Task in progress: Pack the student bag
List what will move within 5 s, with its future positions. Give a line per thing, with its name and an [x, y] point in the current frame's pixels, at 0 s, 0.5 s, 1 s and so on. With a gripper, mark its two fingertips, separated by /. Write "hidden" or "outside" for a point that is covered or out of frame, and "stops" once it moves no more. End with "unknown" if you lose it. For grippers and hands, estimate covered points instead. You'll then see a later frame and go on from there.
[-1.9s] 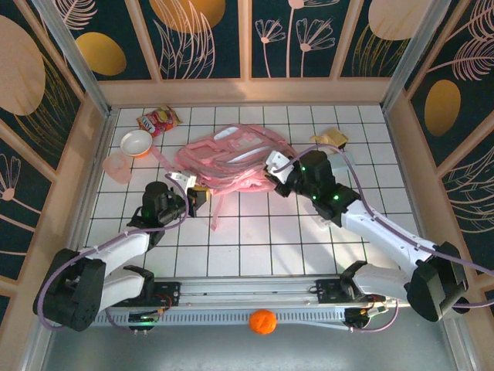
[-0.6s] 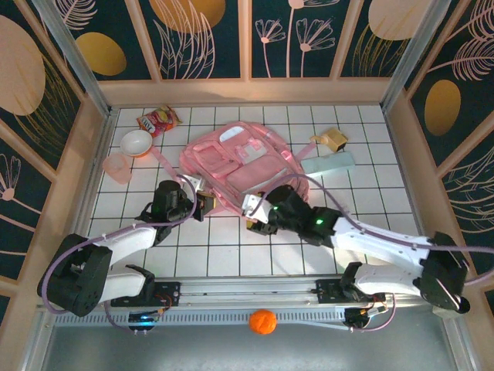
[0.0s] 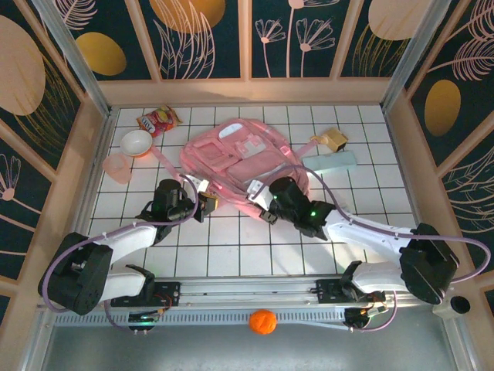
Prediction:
pink backpack: [242, 165] [237, 158] [235, 157] [235, 159] [235, 160] [235, 161] [234, 160] [231, 159] stops
robot's left gripper: [216, 199]/[217, 200] [235, 203]/[235, 203] [239, 198]/[239, 199] [234, 199]/[235, 200] [234, 205]/[234, 205] [236, 209]/[237, 209] [253, 215]/[253, 215] [246, 201]/[255, 212] [228, 186]/[237, 209] [223, 191]/[226, 201] [235, 195]/[235, 195]
robot's right gripper: [257, 199]/[257, 199] [248, 187]/[248, 187] [244, 184]/[245, 183] [272, 184]/[283, 176] [284, 199]/[294, 208] [280, 201]/[280, 202] [269, 201]/[269, 201] [264, 197]/[264, 197] [273, 196]/[273, 196] [274, 195]/[274, 195] [274, 192]/[276, 193]

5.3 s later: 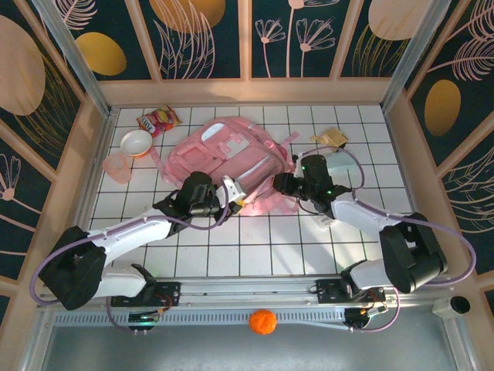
robot's left gripper: [243, 203]/[243, 203] [245, 200]/[245, 200] [246, 200]/[246, 200] [246, 198]/[247, 198] [247, 198]/[247, 198] [246, 198]/[247, 199] [246, 198]/[247, 199] [245, 198]/[245, 198] [233, 201]/[235, 203] [248, 200]/[252, 214] [249, 208]/[249, 209]
robot's right gripper: [274, 181]/[279, 182] [267, 190]/[276, 189] [255, 204]/[264, 202] [259, 199]/[261, 199] [259, 199]/[261, 199] [259, 200]/[260, 200] [259, 200]/[260, 200] [267, 199]/[267, 199] [270, 205]/[270, 205] [264, 210]/[264, 210] [281, 200]/[281, 200]

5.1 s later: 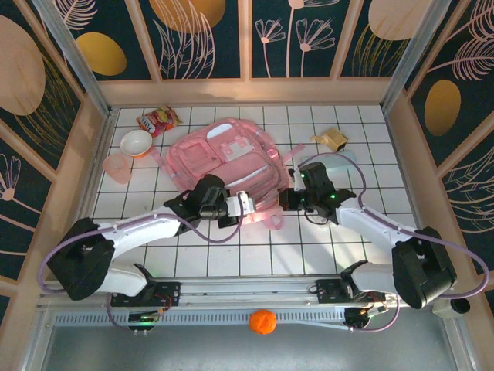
pink backpack: [227, 168] [221, 169] [218, 169] [221, 175] [222, 182] [220, 185] stops
robot's left gripper: [247, 209]/[247, 209] [214, 202]/[217, 213] [236, 200]/[241, 218] [239, 211]/[239, 212] [229, 217]/[229, 220] [237, 199]/[247, 220] [246, 212]/[246, 212] [243, 216]/[244, 220] [247, 193]/[258, 215] [246, 209]/[246, 209] [242, 208]/[242, 209]
robot's right gripper: [281, 199]/[281, 199] [255, 213]/[255, 213] [250, 216]/[250, 216] [267, 200]/[267, 200] [280, 187]/[280, 187] [264, 198]/[264, 198] [267, 196]/[267, 196] [282, 181]/[282, 181] [265, 190]/[265, 190] [265, 194]/[265, 194] [269, 193]/[269, 193]

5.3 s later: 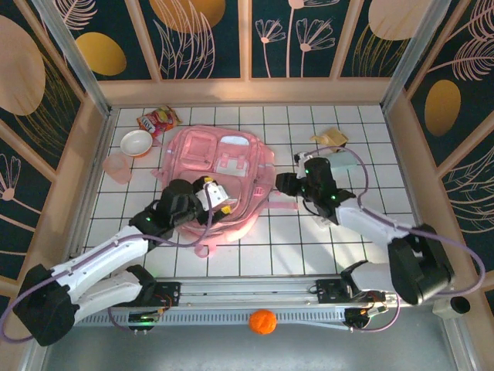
pink backpack: [218, 182] [218, 182] [218, 182] [219, 188] [220, 188] [220, 188] [221, 188] [221, 190] [219, 194] stops
robot's left gripper: [216, 184]/[228, 206] [217, 196]/[218, 219] [219, 203]/[219, 204] [218, 197]/[218, 197] [220, 199]/[220, 199] [224, 179]/[230, 204] [230, 200]/[230, 201] [226, 202]/[227, 202] stops
robot's right gripper: [277, 178]/[286, 178] [274, 184]/[285, 178] [266, 192]/[277, 185] [240, 199]/[250, 182] [231, 199]/[237, 186] [232, 198]/[232, 198] [234, 201]/[234, 201] [260, 187]/[267, 174] [262, 193]/[267, 180] [261, 187]/[264, 176] [258, 194]/[259, 187]

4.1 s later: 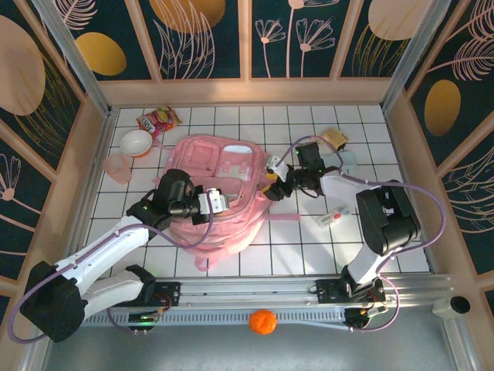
pink backpack: [218, 195] [218, 195] [218, 196] [215, 192] [211, 186] [211, 184] [213, 181] [219, 177] [231, 170] [235, 167] [235, 168]
robot's left gripper: [225, 203]/[225, 203] [225, 203]/[225, 203] [224, 203]/[224, 203] [223, 200]/[223, 200] [221, 188]/[221, 189] [232, 182]/[232, 182] [239, 169]/[240, 169] [242, 148]/[242, 148] [244, 131]/[244, 131] [246, 126]/[246, 126] [248, 128]/[249, 128]
robot's right gripper: [262, 191]/[266, 178] [261, 188]/[263, 177] [258, 194]/[259, 188] [258, 187]/[258, 187] [250, 191]/[250, 191] [250, 199]/[250, 199] [248, 197]/[248, 197] [245, 205]/[245, 205] [238, 206]/[238, 206] [229, 202]/[231, 202] [241, 193]/[249, 192]

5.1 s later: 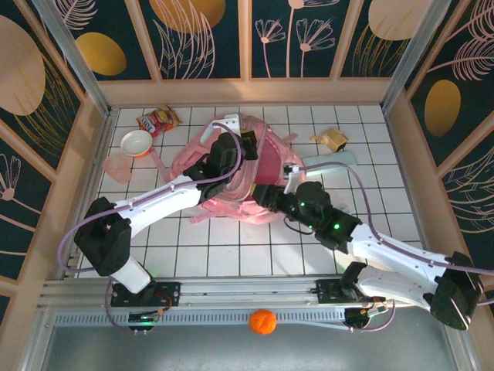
robot's left gripper: [249, 131]/[250, 131] [251, 136]/[252, 136] [252, 138]/[252, 138] [244, 136]/[256, 136] [214, 173]/[228, 177] [218, 197]/[230, 209] [226, 198]/[233, 206] [226, 198]/[232, 204] [224, 200]/[232, 208] [231, 205]/[231, 205] [230, 201]/[233, 204]
robot's right gripper: [252, 187]/[260, 188] [248, 187]/[257, 189] [242, 183]/[250, 186] [245, 182]/[245, 182] [245, 179]/[245, 179] [244, 178]/[245, 178] [244, 177]/[245, 177] [243, 175]/[244, 175] stops

